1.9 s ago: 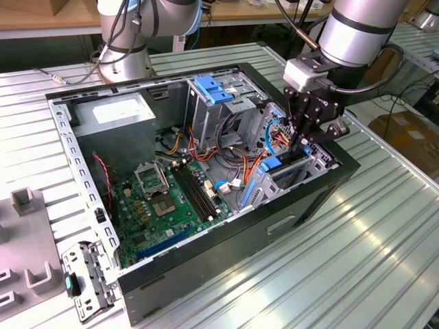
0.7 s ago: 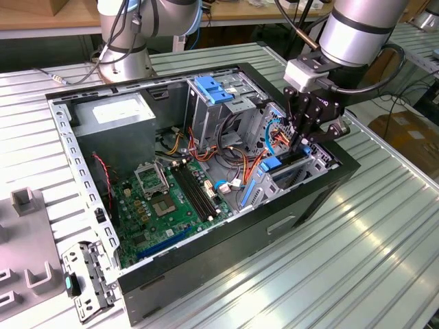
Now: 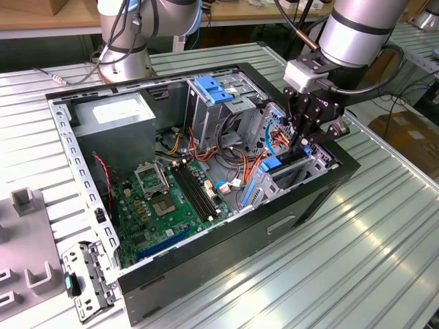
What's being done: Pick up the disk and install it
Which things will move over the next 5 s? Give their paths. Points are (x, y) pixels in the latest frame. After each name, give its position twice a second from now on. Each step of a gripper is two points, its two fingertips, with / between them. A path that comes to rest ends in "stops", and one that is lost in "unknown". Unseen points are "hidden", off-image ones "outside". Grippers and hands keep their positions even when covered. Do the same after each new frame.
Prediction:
gripper: (296, 144)/(298, 147) (295, 145)/(297, 148) (294, 146)/(297, 149) (294, 139)/(302, 147) (298, 143)/(298, 143) (298, 143)/(298, 143) (298, 143)/(298, 143) (298, 143)/(298, 143) (296, 144)/(296, 144) (300, 136)/(300, 136) (295, 135)/(295, 135)

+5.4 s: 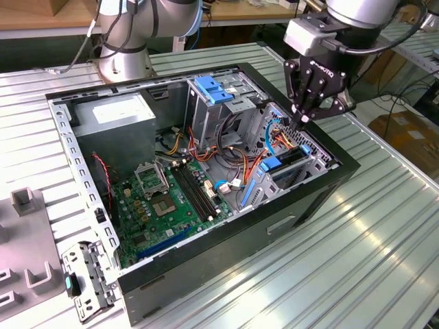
gripper: (297, 127)/(298, 127) (289, 119)/(289, 119) (284, 114)/(285, 114) (283, 115)/(283, 116) (284, 118)/(288, 121) (285, 120)/(291, 124) (286, 119)/(291, 124) (286, 119)/(291, 123) (286, 121)/(292, 125) (286, 125)/(291, 128) (286, 127)/(289, 129)

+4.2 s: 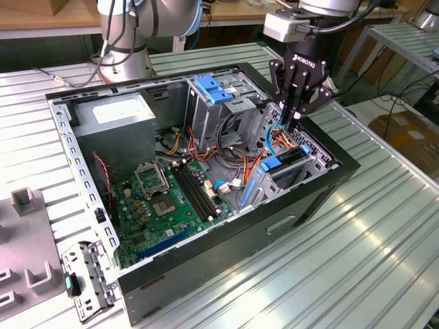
gripper: (286, 123)/(291, 127) (287, 126)/(289, 128) (287, 128)/(290, 130) (286, 132)/(289, 134) (284, 134)/(287, 136) (285, 136)/(288, 138) (287, 139)/(289, 141) (288, 142)/(290, 144) (288, 144)/(290, 146) stops

